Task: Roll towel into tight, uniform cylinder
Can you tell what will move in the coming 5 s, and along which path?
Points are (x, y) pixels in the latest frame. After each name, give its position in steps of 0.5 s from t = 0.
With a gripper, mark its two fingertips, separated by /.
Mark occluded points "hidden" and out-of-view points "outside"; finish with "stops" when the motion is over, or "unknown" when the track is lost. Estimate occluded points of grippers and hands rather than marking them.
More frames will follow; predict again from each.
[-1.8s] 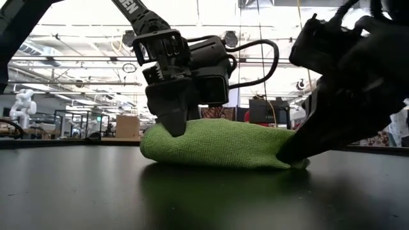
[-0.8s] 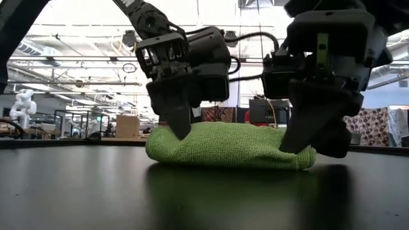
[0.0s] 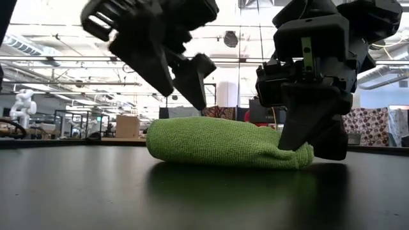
green towel: (227, 144) (226, 144) (226, 147) (228, 145) (218, 139) (210, 135) (205, 137) (198, 139) (194, 138) (194, 137) (194, 142)
left gripper: (169, 95)/(203, 110) (166, 133)/(194, 129) (163, 156)/(185, 146) (171, 154)/(181, 148) (158, 140)/(170, 141) (152, 129)/(166, 132) (155, 126)/(167, 130) (154, 125)/(167, 129) (156, 118)/(170, 125) (168, 84)/(186, 98) (173, 76)/(197, 90)
right gripper: (282, 149)/(293, 153) (281, 149)/(291, 153) (277, 148)/(289, 152) (271, 141)/(284, 148) (288, 102)/(285, 119) (279, 80)/(271, 87) (265, 105)/(262, 100) (267, 143)/(262, 138) (267, 166)/(261, 160) stops

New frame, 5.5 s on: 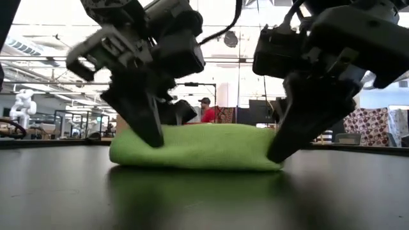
green towel: (197, 148) (201, 139) stops
left gripper: (158, 146)/(184, 141) (153, 59)/(177, 87) (148, 26)/(165, 45) (121, 27)/(131, 48) (106, 39)/(111, 62) (108, 59)/(109, 81) (110, 74)/(109, 94) (111, 76)/(109, 93) (112, 79)/(109, 91) stops
right gripper: (272, 160)/(269, 153) (287, 33)/(273, 60) (315, 2)/(301, 11) (333, 3)/(320, 17) (336, 17)/(326, 34) (325, 43)/(320, 55) (315, 65)/(314, 73) (309, 82)/(308, 89) (307, 99)/(307, 104) stops

